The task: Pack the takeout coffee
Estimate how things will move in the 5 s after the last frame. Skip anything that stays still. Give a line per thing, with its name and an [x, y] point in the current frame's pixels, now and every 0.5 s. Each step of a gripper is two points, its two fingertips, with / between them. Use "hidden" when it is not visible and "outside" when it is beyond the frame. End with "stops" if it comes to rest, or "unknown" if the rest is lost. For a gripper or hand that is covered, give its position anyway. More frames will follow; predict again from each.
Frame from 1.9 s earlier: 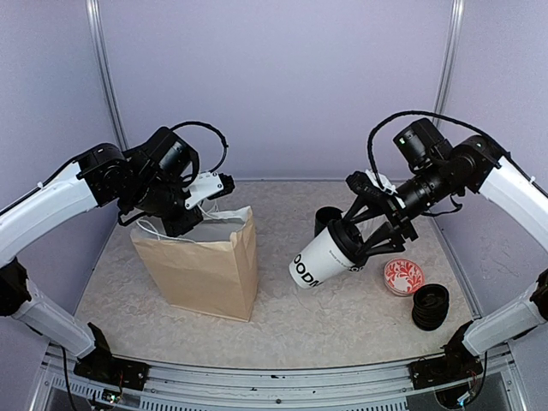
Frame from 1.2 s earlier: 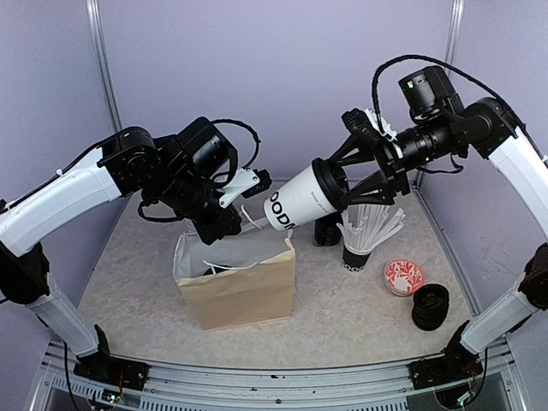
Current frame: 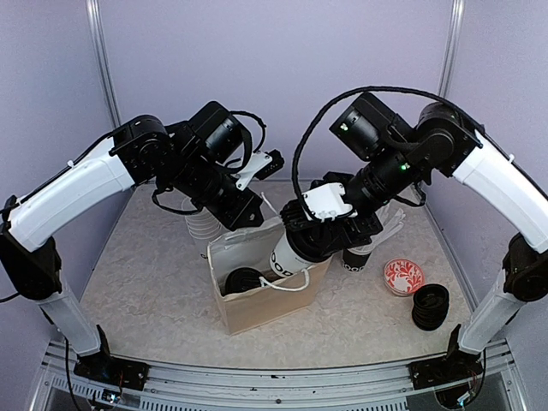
brown paper bag: [267, 277] [267, 275] [268, 275] [275, 288] [286, 302] [289, 304] [290, 303] stops
white coffee cup with black lid: [300, 248] [296, 260] [294, 268] [302, 280] [308, 287] [308, 287] [308, 286] [309, 285] stops
second black-lidded cup: [244, 288] [245, 284] [245, 282] [250, 292] [257, 304] stops
robot's left gripper: [260, 223]/[261, 223] [271, 220]/[278, 226] [256, 196]/[266, 205] [213, 154]/[234, 163] [261, 213]/[278, 224] [272, 228]/[287, 240] [271, 234]/[285, 245] [247, 191]/[254, 215] [291, 240]/[296, 262] [305, 243]/[307, 257] [298, 233]/[298, 233]
robot's right gripper: [322, 253]/[307, 218] [316, 273]/[299, 236] [302, 271]/[287, 236] [323, 291]/[306, 256] [334, 303]/[317, 269] [331, 308]/[315, 276] [328, 301]/[313, 268] [327, 298]/[313, 265] stops

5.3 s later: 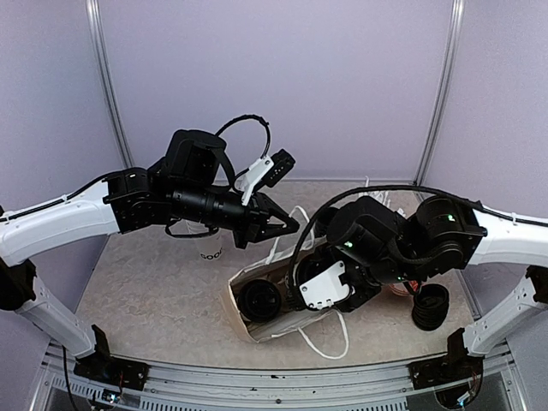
brown paper bag: [287, 295] [287, 289] [281, 286] [284, 292] [288, 297] [290, 300] [291, 300] [293, 300] [298, 298] [303, 299] [309, 301]
white coffee cup with black lid: [312, 277] [305, 276] [302, 275] [304, 279] [306, 283] [308, 284] [310, 282] [311, 280] [317, 278] [323, 280] [328, 284]
second black-lidded cup: [258, 301] [260, 295] [256, 293] [258, 296] [260, 299] [262, 301] [265, 301] [267, 301] [272, 299] [278, 300] [285, 303]
robot's left gripper: [296, 226]/[297, 227] [304, 229]/[305, 230] [288, 222]/[296, 245] [244, 190]/[260, 205] [255, 229]/[270, 241] [262, 240]/[277, 251] [265, 248]/[278, 258] [269, 251]/[280, 260] [267, 249]/[277, 259] [268, 251]/[278, 261] [270, 254]/[279, 263]
robot's right gripper: [328, 294]/[315, 260] [324, 293]/[309, 260] [320, 293]/[305, 260] [325, 293]/[311, 261] [325, 302]/[309, 273] [323, 300]/[308, 270] [326, 296]/[313, 267] [326, 292]/[314, 263] [335, 294]/[322, 264] [341, 295]/[328, 266] [350, 300]/[334, 272]

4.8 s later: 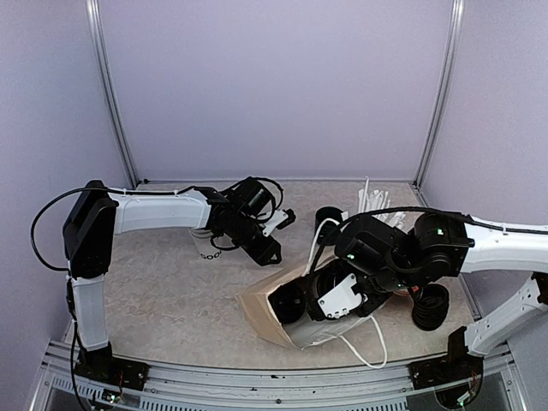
brown paper bag: [308, 301] [309, 301] [311, 297] [312, 295] [312, 294] [312, 295] [308, 303] [305, 311] [310, 316] [315, 306] [317, 301]
second black-lidded cup: [283, 303] [289, 304] [290, 300] [291, 297] [291, 296] [289, 297] [290, 307] [291, 318] [296, 324] [291, 320] [289, 312]
robot's left gripper: [269, 253]/[279, 262] [273, 257]/[282, 267] [278, 262]/[286, 273] [279, 263]/[287, 273] [279, 263]/[287, 273] [277, 267]/[285, 277] [268, 267]/[276, 277] [262, 263]/[270, 273] [258, 257]/[267, 267] [252, 239]/[263, 250] [264, 212]/[275, 226]
robot's right gripper: [349, 299]/[333, 271] [349, 296]/[334, 268] [345, 288]/[332, 259] [345, 289]/[334, 260] [342, 289]/[330, 261] [337, 292]/[324, 264] [331, 300]/[317, 273] [332, 316]/[316, 290] [334, 322]/[317, 297] [339, 315]/[323, 289] [337, 312]/[320, 284]

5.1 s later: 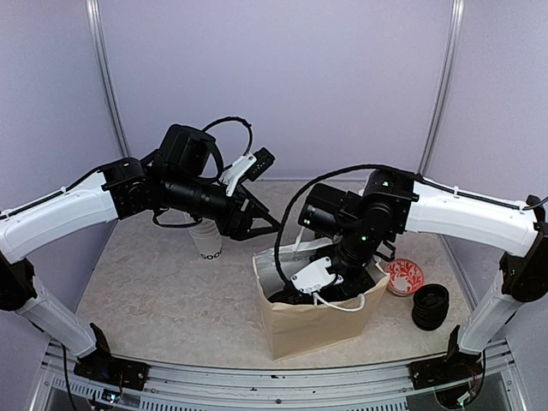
brown paper bag: [318, 301] [318, 300] [317, 297] [315, 293] [313, 290] [310, 287] [309, 283] [309, 277] [308, 271] [308, 266] [308, 262]
white coffee cup with black lid: hidden hidden hidden [331, 253] [330, 246] [329, 241] [332, 241] [337, 244] [343, 248] [332, 219] [315, 179]
second black-lidded cup: [289, 310] [289, 309] [288, 306] [285, 299] [282, 295] [282, 294] [282, 290] [281, 284] [279, 277] hidden hidden
robot's left gripper: [268, 214]/[279, 228] [302, 212]/[311, 224] [315, 215]/[315, 215] [311, 205]/[311, 205] [310, 207]/[310, 207] [305, 203]/[306, 203] [305, 194]/[305, 194] [308, 202]/[308, 203] [313, 208]/[316, 214] [296, 166]/[307, 184] [261, 144]/[277, 157]
robot's right gripper: [336, 312]/[320, 283] [333, 306]/[317, 276] [331, 295]/[314, 262] [343, 267]/[327, 227] [340, 259]/[324, 220] [336, 246]/[323, 206] [340, 256]/[329, 220] [338, 252]/[328, 216] [349, 261]/[340, 226] [350, 269]/[339, 233] [332, 194]/[324, 148]

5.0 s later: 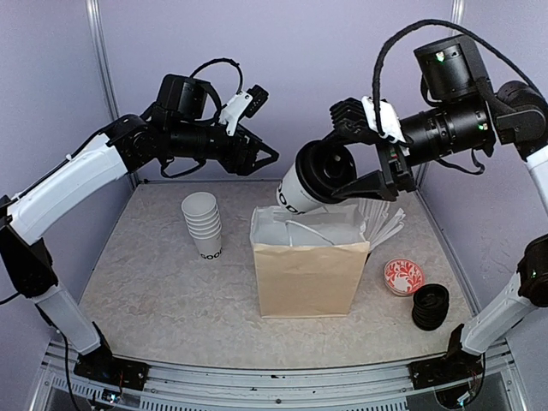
white coffee cup with black lid: [315, 178] [311, 290] [307, 326] [306, 342] [303, 338] [295, 345] [298, 344] [301, 343] [310, 342] [313, 339] [318, 341]
robot's left gripper: [261, 144]/[277, 157] [227, 133]/[249, 144] [217, 154]/[238, 166] [220, 172]/[239, 185] [225, 177]/[243, 191] [230, 188]/[247, 203] [244, 257]/[246, 298] [294, 322]/[281, 357] [316, 311]/[300, 349] [314, 319]/[299, 351] [309, 327]/[300, 354]
robot's right gripper: [332, 194]/[324, 148] [323, 310]/[298, 270] [320, 343]/[292, 313] [321, 358]/[296, 331] [323, 354]/[294, 318] [324, 348]/[300, 318] [348, 328]/[321, 291] [363, 325]/[338, 286] [370, 328]/[346, 289] [373, 331]/[348, 292] [362, 308]/[337, 254]

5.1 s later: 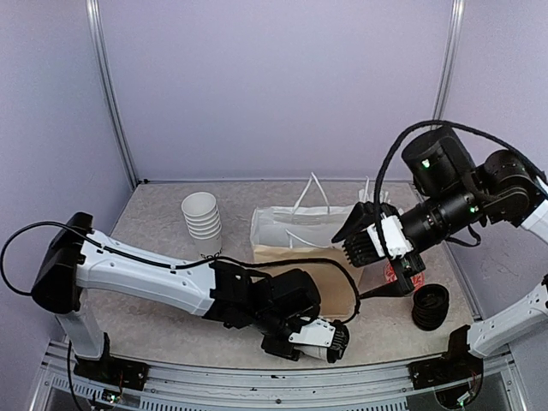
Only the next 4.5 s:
white coffee cup with black lid: [319, 341] [301, 296] [293, 297] [293, 296] [293, 293] [293, 292] [285, 291] [262, 287] [197, 331] [176, 329]
robot's left gripper: [310, 326]/[302, 354] [291, 293]/[294, 328] [289, 295]/[293, 330] [290, 295]/[294, 329] [291, 292]/[296, 328] [291, 290]/[296, 327] [281, 280]/[293, 329] [223, 194]/[247, 236] [262, 174]/[285, 200] [213, 182]/[243, 204]
robot's right gripper: [358, 296]/[335, 240] [343, 254]/[326, 210] [336, 304]/[312, 262] [324, 298]/[301, 250] [321, 301]/[298, 252] [318, 298]/[299, 258] [318, 296]/[301, 257] [325, 260]/[307, 214] [356, 193]/[349, 152] [347, 220]/[335, 168]

